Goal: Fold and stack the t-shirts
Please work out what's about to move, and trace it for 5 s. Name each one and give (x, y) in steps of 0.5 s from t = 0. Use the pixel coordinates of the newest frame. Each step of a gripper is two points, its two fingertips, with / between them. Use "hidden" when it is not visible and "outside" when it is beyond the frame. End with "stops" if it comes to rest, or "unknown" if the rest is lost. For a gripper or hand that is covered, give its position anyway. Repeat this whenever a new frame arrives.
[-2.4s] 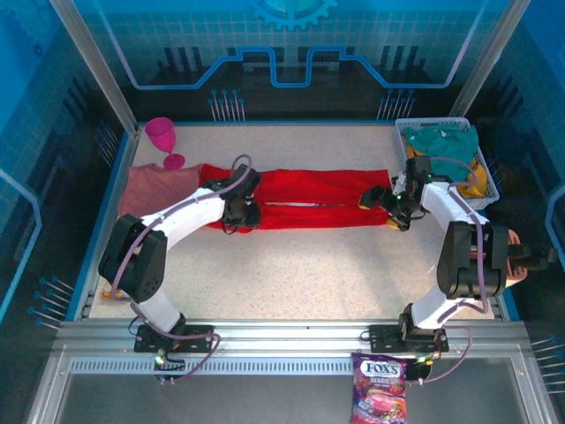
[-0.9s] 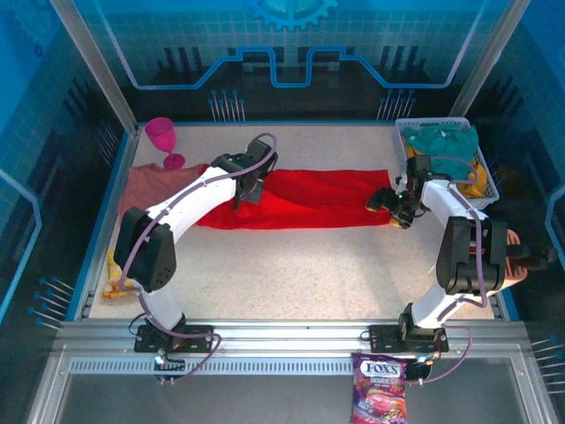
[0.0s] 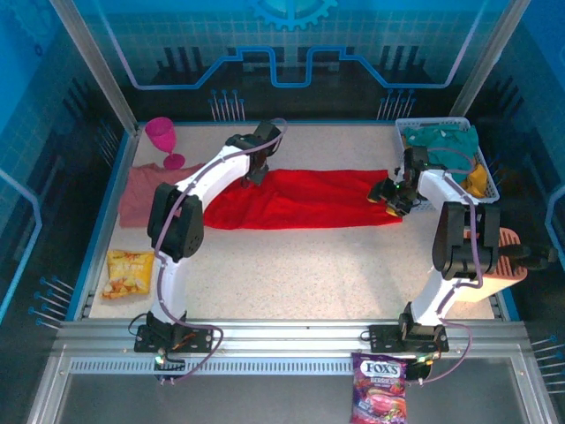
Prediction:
robot's left gripper: (235, 166)/(252, 175) (219, 189)/(233, 192) (225, 188)/(238, 193) (216, 168)/(230, 172) (219, 188)/(231, 191) (225, 182)/(240, 185) (230, 180)/(244, 183) (229, 182)/(241, 184) (232, 176)/(233, 176) (226, 175)/(226, 175) (223, 161)/(224, 161)

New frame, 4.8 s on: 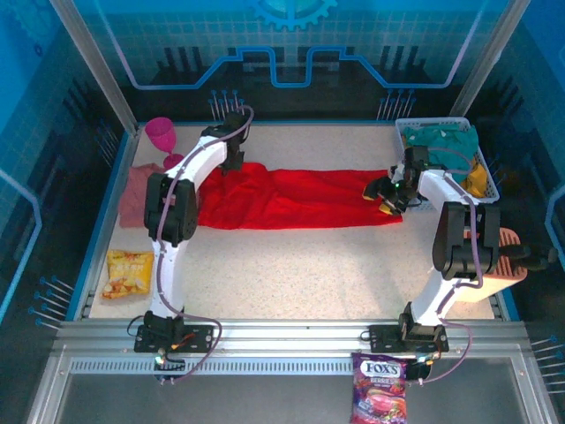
red t-shirt: (295, 197) (295, 198) (295, 198) (295, 198) (296, 198) (301, 199) (305, 201) (302, 212) (298, 224) (296, 232) (296, 234)
robot's left gripper: (223, 165)/(223, 165) (210, 175)/(224, 179) (188, 217)/(202, 215) (193, 231)/(205, 227) (199, 224)/(207, 221) (198, 228)/(210, 223) (210, 225)/(212, 224) (201, 224)/(201, 224) (194, 262)/(195, 262) (189, 240)/(208, 231) (194, 232)/(212, 225)
robot's right gripper: (365, 198)/(379, 208) (365, 198)/(383, 210) (377, 213)/(398, 226) (387, 216)/(401, 226) (392, 216)/(396, 219) (407, 219)/(408, 219) (407, 221)/(408, 222) (406, 230)/(406, 230) (408, 250)/(409, 251) (401, 237)/(419, 253) (391, 240)/(400, 249)

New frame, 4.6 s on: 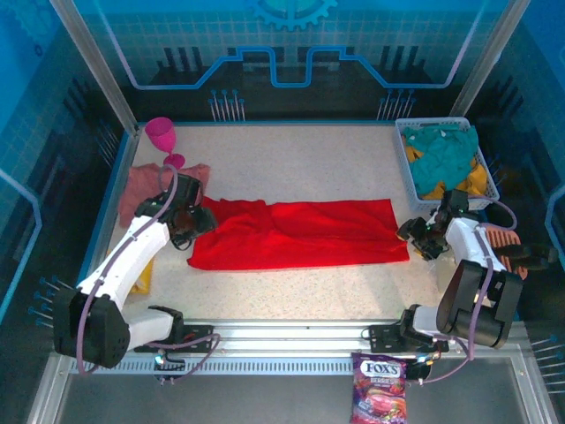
robot's left gripper: (191, 234)/(209, 226) (195, 232)/(212, 224) (195, 234)/(212, 226) (198, 241)/(215, 234) stops
robot's right gripper: (400, 237)/(414, 250) (391, 241)/(399, 249) (396, 235)/(396, 236) (387, 224)/(399, 237) (376, 221)/(394, 236) (362, 227)/(383, 242) (362, 210)/(383, 225) (363, 206)/(384, 222) (349, 224)/(373, 240) (338, 233)/(361, 251) (335, 226)/(357, 244)

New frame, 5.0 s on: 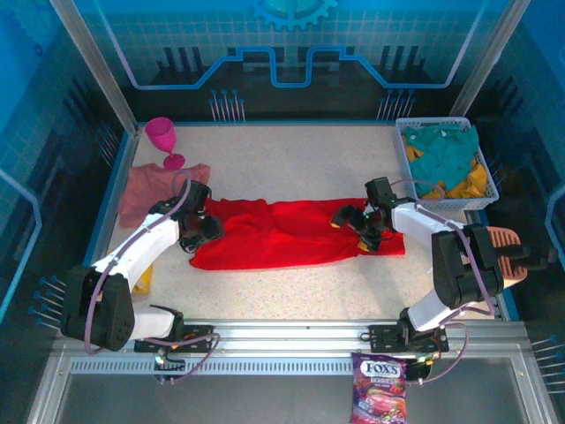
red t-shirt: (295, 232) (302, 235) (303, 235) (303, 235) (305, 230) (307, 219) (295, 215) (286, 218) (287, 218) (293, 220) (299, 221)
robot's left gripper: (202, 241)/(218, 235) (202, 241)/(218, 234) (203, 241)/(219, 234) (224, 244)/(238, 236) (244, 231)/(258, 224) (258, 196)/(271, 191) (275, 176)/(288, 171) (265, 170)/(277, 164) (248, 205)/(260, 198) (247, 192)/(259, 184) (250, 168)/(262, 162)
robot's right gripper: (335, 226)/(357, 244) (345, 237)/(369, 254) (368, 232)/(392, 250) (358, 217)/(383, 230) (354, 218)/(377, 229) (339, 228)/(364, 238) (284, 250)/(310, 257) (274, 250)/(304, 255) (304, 209)/(332, 214) (284, 189)/(308, 194) (292, 201)/(314, 208)

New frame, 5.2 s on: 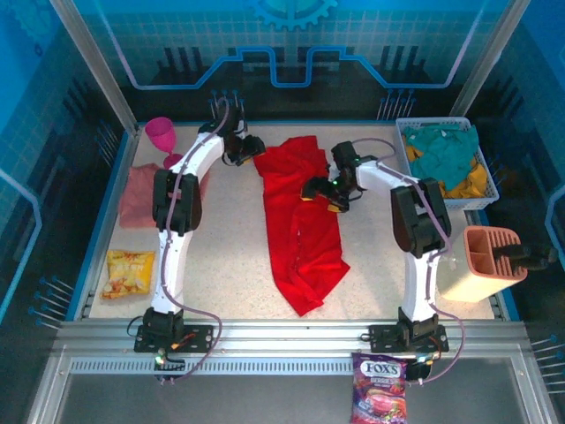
red t-shirt: (301, 222) (302, 222) (302, 221) (299, 218) (296, 215) (294, 213) stops
robot's left gripper: (250, 160)/(261, 154) (239, 159)/(250, 153) (259, 159)/(269, 153) (266, 157)/(271, 153) (267, 143)/(268, 142) (248, 135)/(253, 129) (240, 184)/(249, 175) (258, 280)/(269, 274) (265, 297)/(277, 291) (278, 292)/(278, 292) (266, 286)/(267, 286)
robot's right gripper: (305, 200)/(327, 209) (331, 238)/(352, 245) (341, 269)/(352, 273) (341, 268)/(343, 269) (347, 279)/(347, 280) (334, 285)/(353, 298) (329, 257)/(354, 265) (333, 268)/(348, 271) (334, 279)/(349, 282) (337, 286)/(341, 287) (340, 286)/(340, 287)

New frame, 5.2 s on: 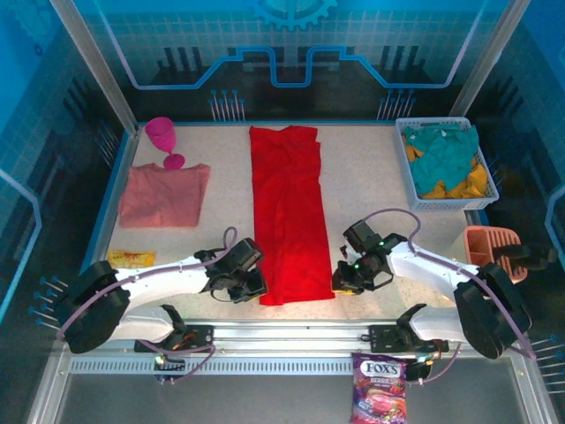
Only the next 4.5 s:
red t-shirt: (290, 216) (290, 216) (290, 216) (289, 210) (288, 202) (287, 194) (286, 185) (286, 180) stops
robot's left gripper: (261, 294)/(263, 293) (259, 296)/(266, 294) (261, 296)/(263, 295) (262, 291)/(262, 291) (261, 270)/(262, 270) (263, 232)/(263, 232) (261, 199)/(261, 199) (255, 188)/(264, 181) (238, 206)/(251, 198) (249, 237)/(260, 229)
robot's right gripper: (335, 290)/(340, 291) (330, 293)/(343, 296) (330, 295)/(335, 297) (330, 287)/(331, 287) (329, 268)/(330, 268) (319, 230)/(320, 230) (320, 200)/(320, 200) (311, 184)/(318, 187) (316, 204)/(337, 212) (315, 218)/(331, 226)

